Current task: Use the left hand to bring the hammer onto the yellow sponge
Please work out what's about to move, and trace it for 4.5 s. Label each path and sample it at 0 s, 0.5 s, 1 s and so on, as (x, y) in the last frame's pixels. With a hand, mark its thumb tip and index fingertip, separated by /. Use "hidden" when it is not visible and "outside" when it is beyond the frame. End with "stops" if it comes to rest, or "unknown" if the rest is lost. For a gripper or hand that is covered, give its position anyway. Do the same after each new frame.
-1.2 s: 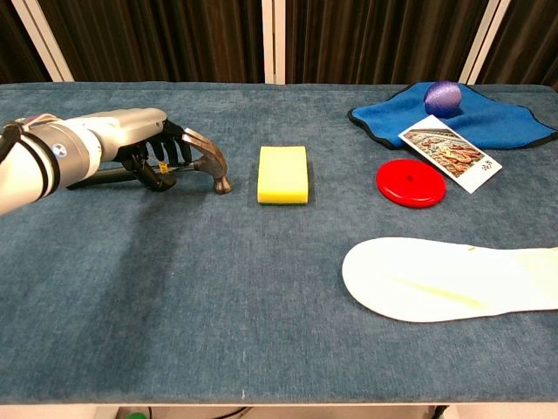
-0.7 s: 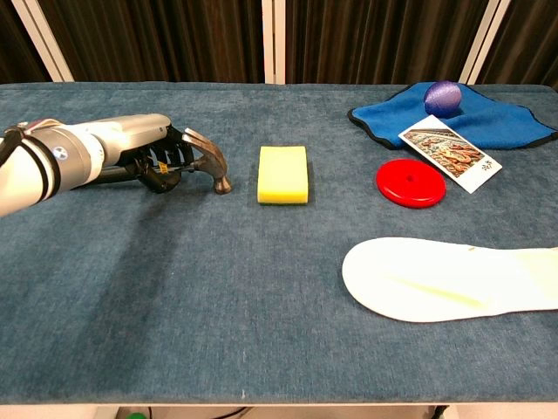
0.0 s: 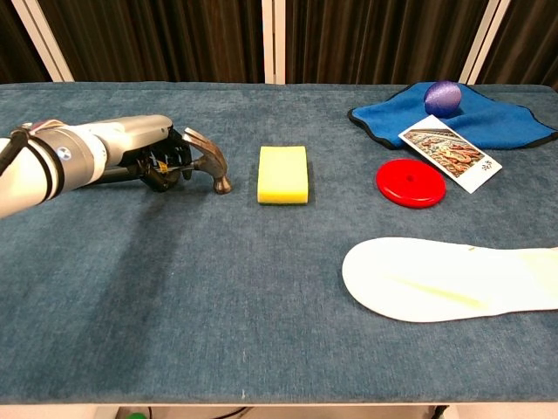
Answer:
claw hammer: (162, 168) (160, 165) (161, 152) (179, 129) (210, 122) (226, 120) (230, 128) (223, 135) (181, 104) (153, 133)
left five-fingered robot hand: (175, 176)/(187, 177) (174, 173)/(185, 176) (176, 162)/(187, 165) (194, 140)/(209, 143) (225, 134)/(239, 138) (242, 132)/(255, 136) (246, 140)/(258, 145) (238, 147)/(250, 151) (196, 117)/(211, 119) (167, 145)/(179, 147)

